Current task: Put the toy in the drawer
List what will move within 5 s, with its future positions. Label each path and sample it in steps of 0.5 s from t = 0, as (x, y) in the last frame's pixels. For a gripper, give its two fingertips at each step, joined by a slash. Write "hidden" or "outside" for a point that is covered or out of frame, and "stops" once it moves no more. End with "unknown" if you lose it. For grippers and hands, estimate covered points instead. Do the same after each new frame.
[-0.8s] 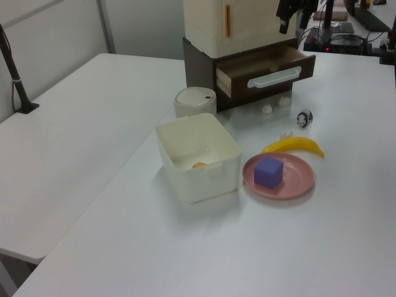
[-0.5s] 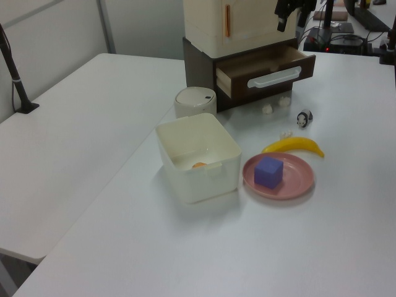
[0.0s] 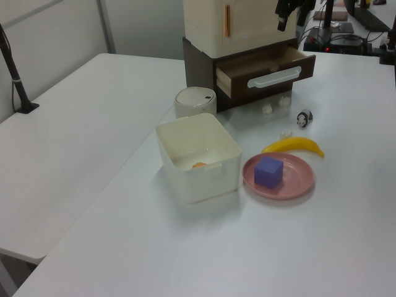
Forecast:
black and white panda toy: (304, 118) (304, 118) (304, 118) (304, 118) (304, 118) (305, 118) (304, 116) (299, 101) (294, 68) (292, 42) (283, 41)
gripper: (300, 26)/(282, 31) (310, 34)/(293, 41) (345, 58)/(323, 67) (329, 87)/(303, 91) (323, 109)/(298, 114) (318, 112)/(298, 117) (311, 117)/(303, 119) (305, 110)/(296, 113) (303, 67)/(295, 69) (300, 44)/(291, 44) (287, 46)/(278, 45)

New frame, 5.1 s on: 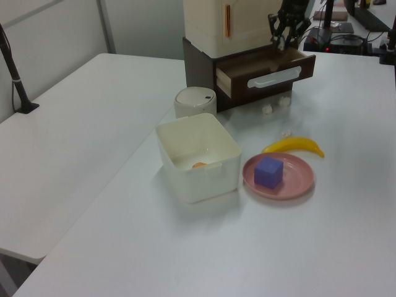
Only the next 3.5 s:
black and white panda toy: (280, 43) (276, 49) (276, 65) stops
gripper: (285, 48)/(276, 47) (280, 54)/(271, 53) (288, 52)/(266, 48) (292, 45)/(268, 42) (314, 27)/(290, 32) (319, 22)/(300, 31) (324, 14)/(314, 22) (323, 17)/(312, 26)

